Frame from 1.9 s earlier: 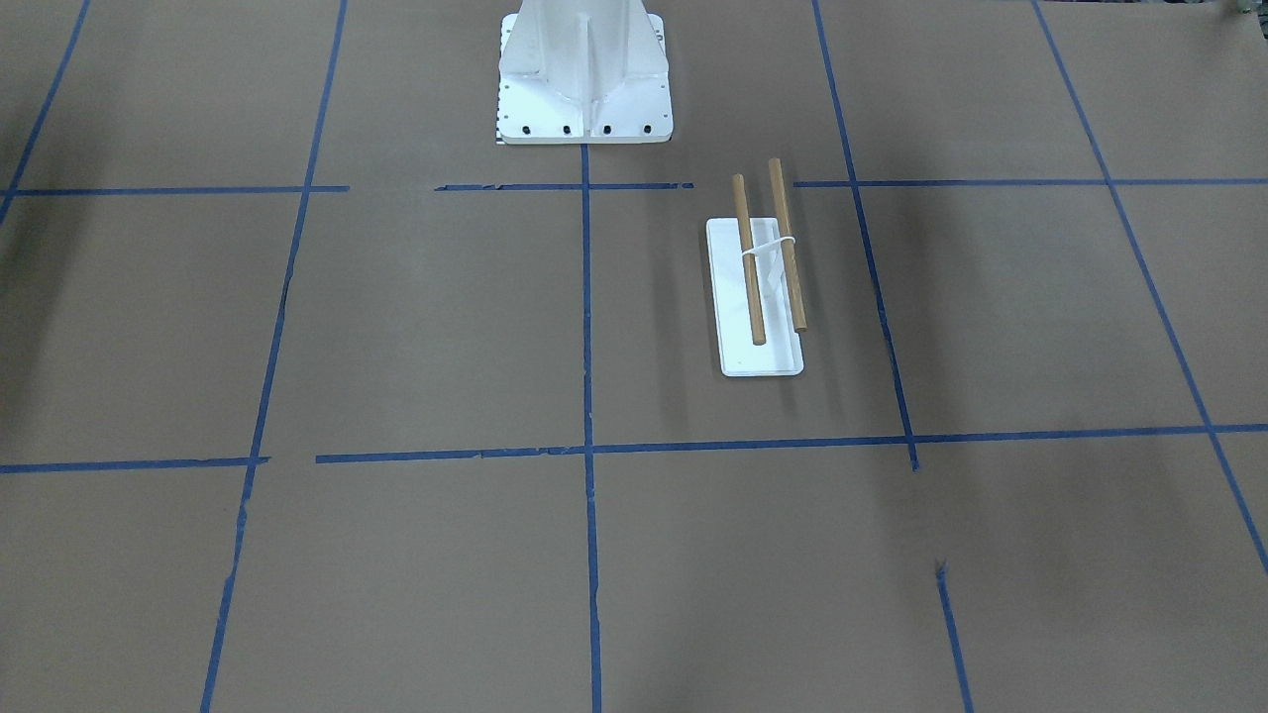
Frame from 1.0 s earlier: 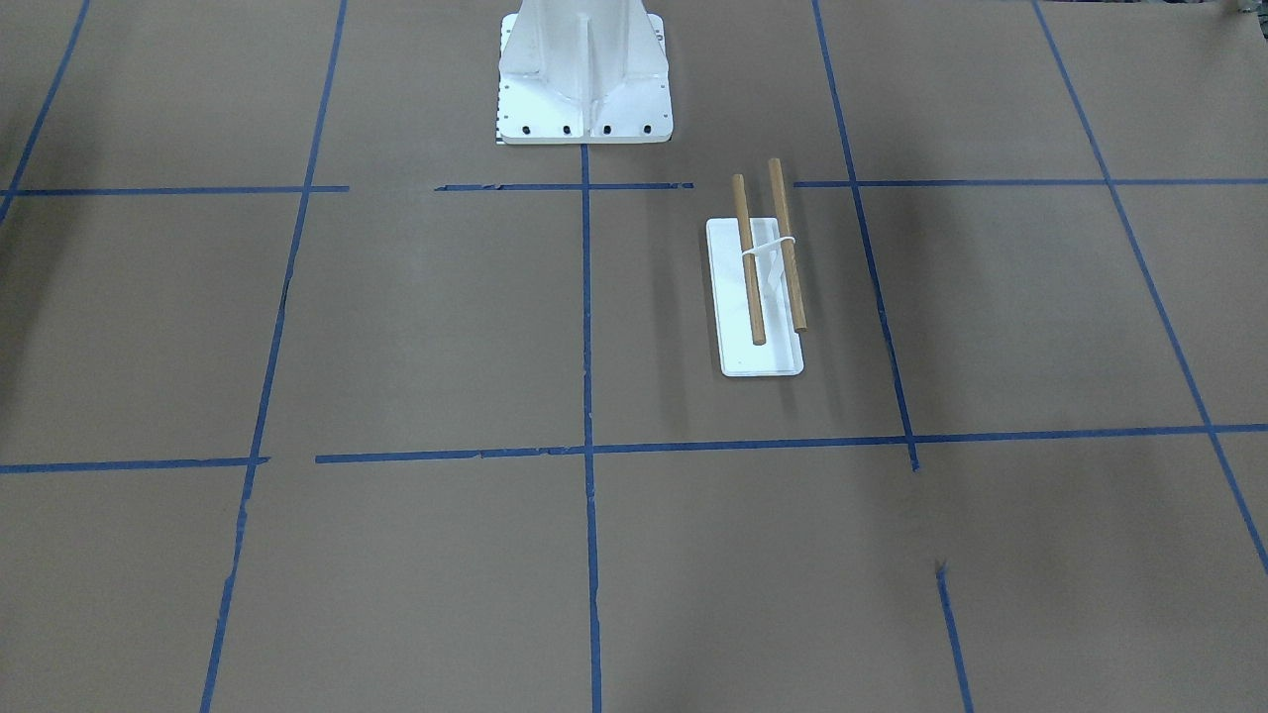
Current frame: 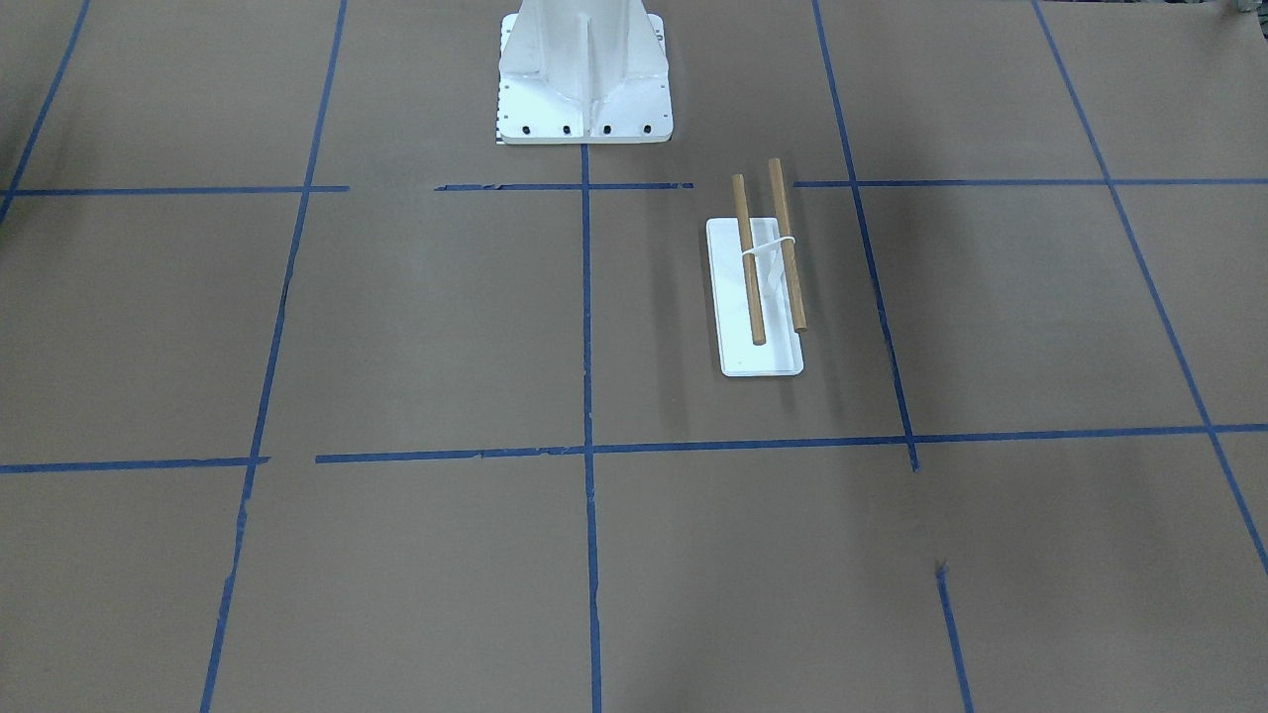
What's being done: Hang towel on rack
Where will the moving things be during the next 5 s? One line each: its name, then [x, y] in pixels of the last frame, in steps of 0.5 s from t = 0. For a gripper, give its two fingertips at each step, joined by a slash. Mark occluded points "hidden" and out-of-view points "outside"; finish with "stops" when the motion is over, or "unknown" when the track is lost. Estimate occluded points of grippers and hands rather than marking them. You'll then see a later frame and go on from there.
purple towel: hidden hidden hidden hidden hidden hidden [431, 324] [558, 239] [581, 212] [589, 199] [590, 193]
robot's left gripper: outside outside outside outside outside outside [1200, 347]/[1121, 329] [939, 314]/[884, 316] [765, 250]/[721, 265] [710, 229]/[668, 251] [677, 225]/[640, 246]
robot's right gripper: outside outside outside outside outside [40, 426]/[31, 429] [430, 315]/[422, 318] [562, 221]/[554, 225] [585, 193]/[576, 198] [591, 185]/[583, 190] [594, 179]/[586, 184]

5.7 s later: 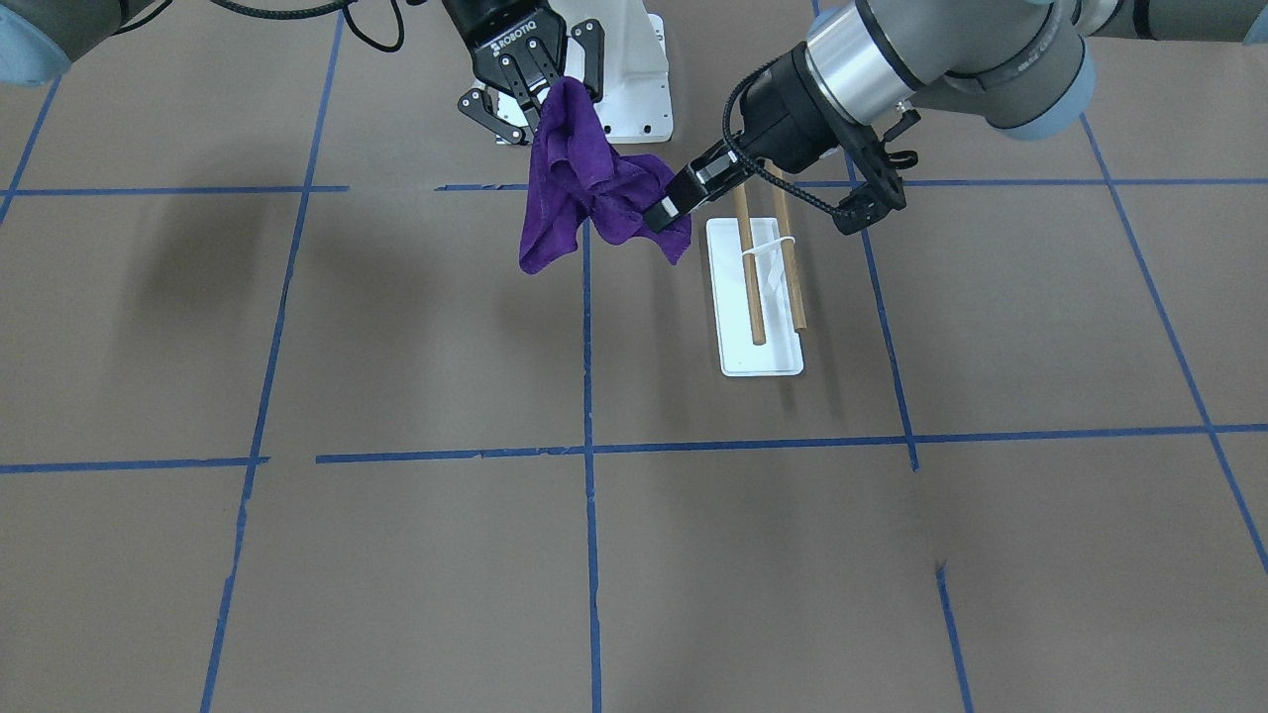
purple towel: [590, 184] [601, 208] [611, 232] [620, 238] [629, 227] [637, 215] [645, 204] [658, 196] [726, 213] [795, 231] [802, 244]
robot's left gripper: [652, 223]/[650, 224] [648, 193]/[647, 193] [649, 195]/[647, 195] [632, 199]/[630, 199] [627, 170]/[625, 170] [641, 197]/[639, 196] [610, 186]/[609, 186] [670, 152]/[669, 152] [784, 184]/[783, 184] [899, 219]/[897, 219] [929, 233]/[920, 236]
robot's right gripper: [594, 169]/[580, 177] [548, 150]/[469, 182] [397, 161]/[301, 175] [212, 197]/[102, 204] [134, 170]/[22, 184] [114, 171]/[2, 184] [105, 177]/outside [91, 183]/outside [21, 205]/outside outside outside

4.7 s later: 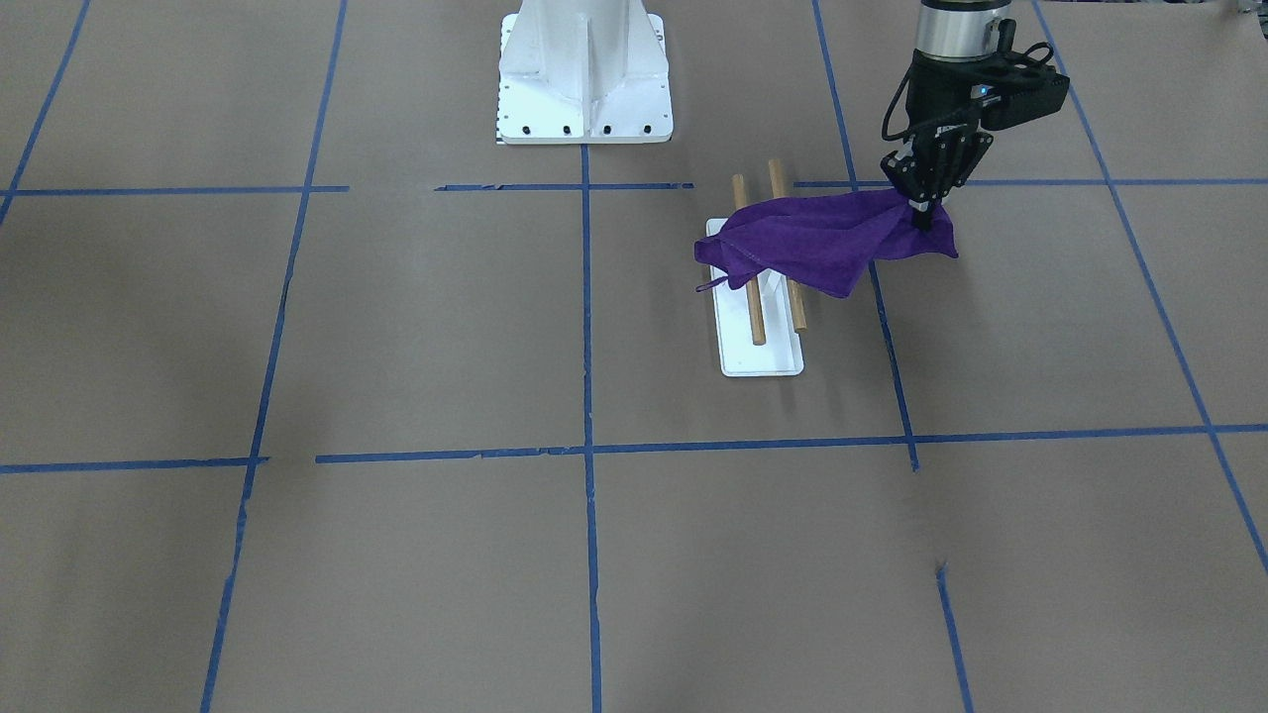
purple towel: [822, 238] [789, 248] [767, 255] stops
robot's left gripper: [920, 226]/[918, 227] [942, 231]/[908, 243] [977, 226]/[904, 240] [1125, 261]/[1036, 265] outside/[1240, 276] outside outside stops

